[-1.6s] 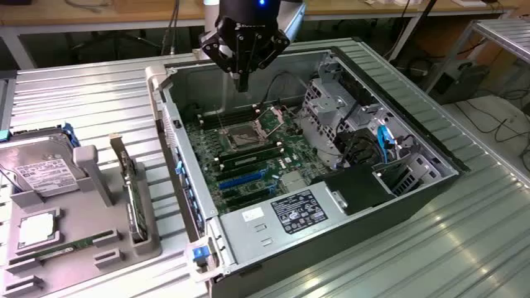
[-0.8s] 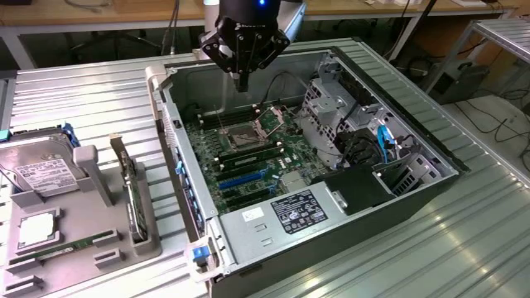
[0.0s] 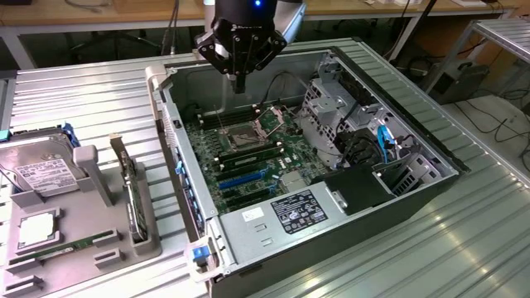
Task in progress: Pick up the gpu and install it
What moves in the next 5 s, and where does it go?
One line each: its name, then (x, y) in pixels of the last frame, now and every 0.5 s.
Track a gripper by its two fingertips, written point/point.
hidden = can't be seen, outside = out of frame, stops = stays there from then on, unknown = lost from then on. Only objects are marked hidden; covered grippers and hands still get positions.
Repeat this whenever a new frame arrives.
gripper: (284, 90)/(284, 90) (276, 93)/(276, 93) (267, 97)/(267, 97) (256, 101)/(256, 101) (242, 107)/(241, 107) (228, 112)/(227, 112) (210, 118)/(209, 118) (189, 126)/(189, 126) (177, 132)/(177, 133) (173, 136)/(173, 136) (173, 136)/(173, 136)

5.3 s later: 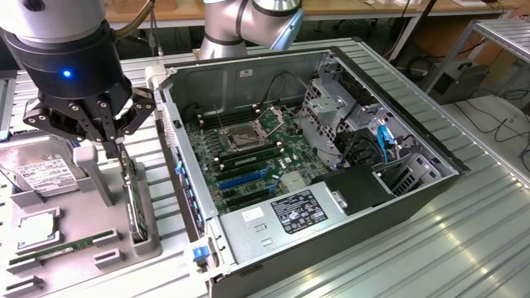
gripper: (173, 136)/(173, 136) (173, 136)/(173, 136) (178, 136)/(167, 137) (182, 137)/(163, 138) (178, 145)/(161, 146) (180, 149)/(162, 150) (180, 153)/(163, 155) (179, 158)/(162, 160) (179, 163)/(162, 165) (180, 167)/(164, 169) (183, 170)/(167, 171)

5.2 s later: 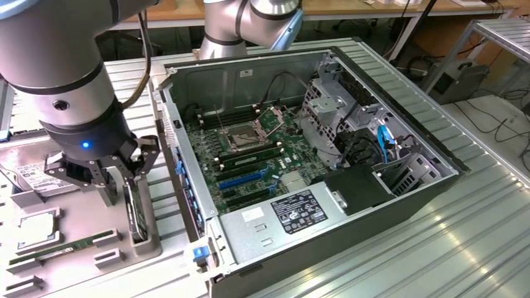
gripper: (184, 171)/(168, 173) (184, 174)/(169, 176) (185, 177)/(170, 179) (186, 180)/(170, 182) (187, 181)/(171, 183) stops

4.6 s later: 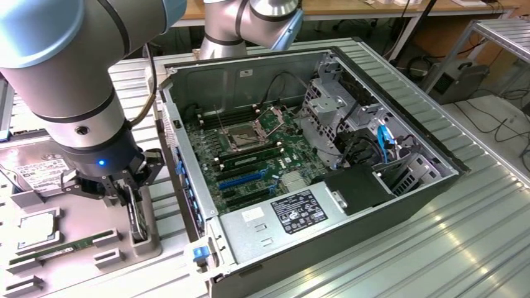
graphics card: (132, 195) (132, 195) (132, 194) (131, 191) (129, 188) (126, 180) (122, 173) (119, 165) (119, 155) (123, 141) (132, 128)
gripper: (184, 182)/(175, 184) (184, 182)/(175, 184) (184, 181)/(175, 183) (184, 178)/(174, 180) (183, 173)/(174, 175) (182, 164)/(172, 166) (181, 155)/(171, 157) (181, 145)/(170, 147) (181, 135)/(170, 137) (184, 126)/(172, 128) (199, 110)/(187, 111)

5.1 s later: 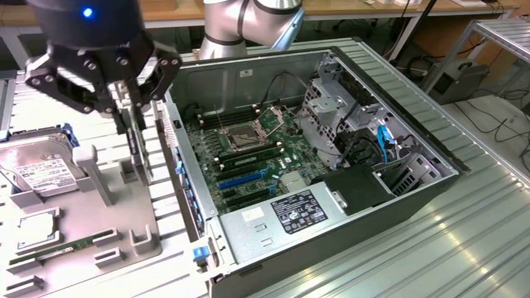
graphics card: (135, 126) (163, 119) (187, 117) (209, 117) (227, 118) (244, 119) (258, 119) (270, 119) (278, 119) stops
gripper: (202, 107)/(190, 109) (224, 101)/(212, 102) (244, 98)/(233, 99) (261, 97)/(250, 98) (276, 100)/(266, 101) (291, 104)/(281, 105) (304, 107)/(294, 108) (319, 110)/(310, 111) (326, 111)/(317, 112) stops

